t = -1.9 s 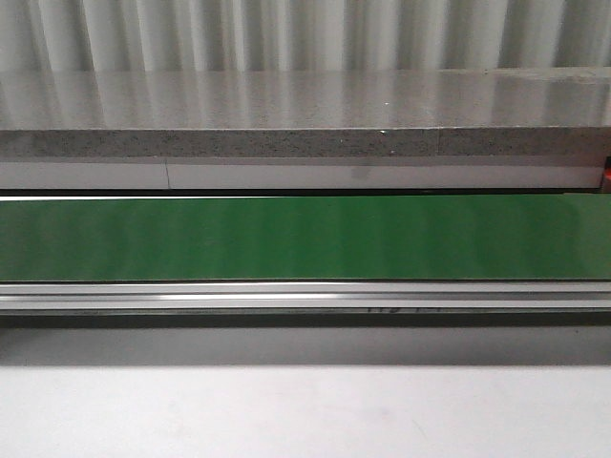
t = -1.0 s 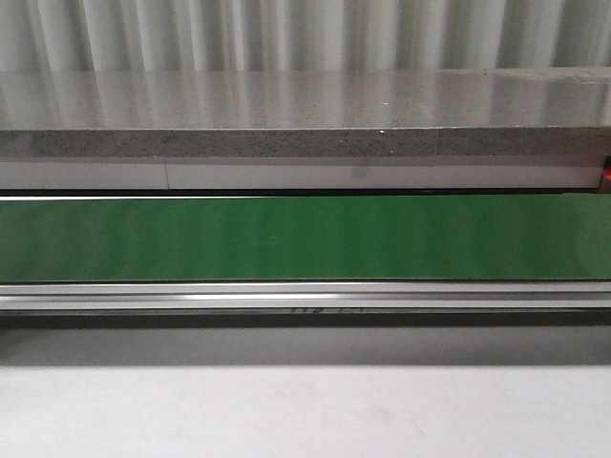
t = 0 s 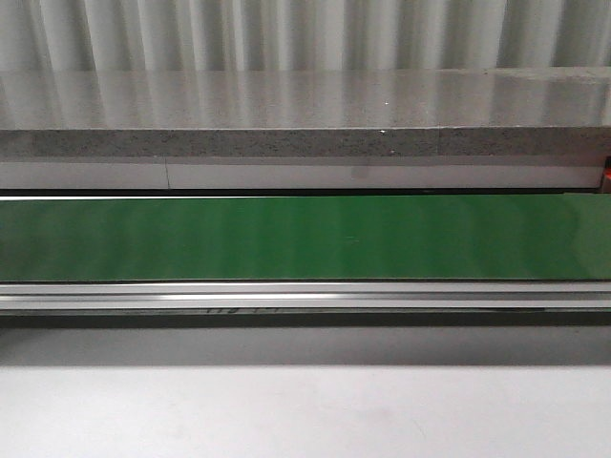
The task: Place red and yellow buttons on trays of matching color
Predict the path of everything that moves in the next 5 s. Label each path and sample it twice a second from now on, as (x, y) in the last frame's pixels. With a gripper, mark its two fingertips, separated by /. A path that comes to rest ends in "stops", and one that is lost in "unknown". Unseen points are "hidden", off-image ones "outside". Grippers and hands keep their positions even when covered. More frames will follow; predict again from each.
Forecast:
red mushroom push button: hidden hidden hidden (30, 202) (60, 202) (100, 202) (141, 201) (180, 200) (218, 200) (258, 200) (298, 200)

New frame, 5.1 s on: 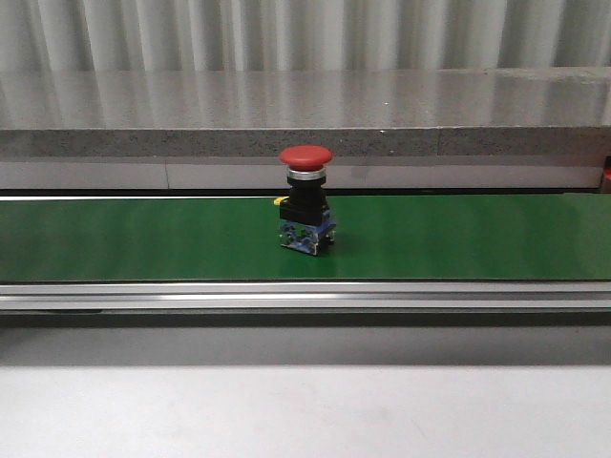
red mushroom push button: (306, 199) (346, 199) (387, 199) (428, 198) (471, 198) (512, 198) (552, 198) hidden hidden hidden hidden
yellow mushroom push button: hidden hidden (2, 199) (36, 198) (75, 198) (113, 197) (150, 197) (189, 196) (227, 196) (266, 196) (306, 196)

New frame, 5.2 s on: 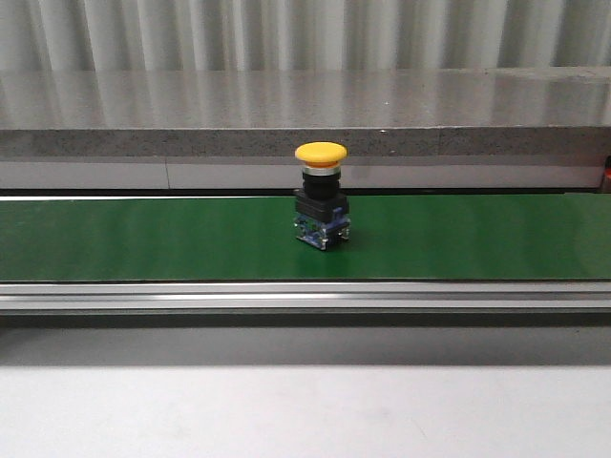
yellow mushroom push button: (322, 196) (361, 195) (397, 195) (438, 195) (480, 195) (521, 193) (540, 193) hidden hidden hidden hidden
black robot gripper: outside outside outside outside (534, 158)/(604, 148) (500, 179)/(561, 174) (513, 184)/(542, 188) outside outside outside outside

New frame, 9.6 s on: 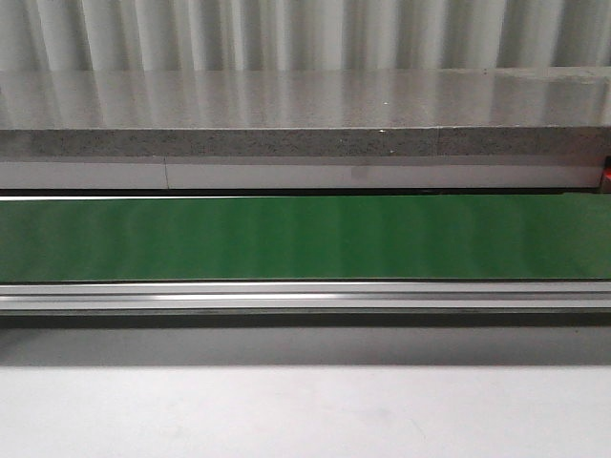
red mushroom push button: hidden hidden hidden hidden hidden hidden hidden hidden (6, 219) (18, 200) (55, 199)

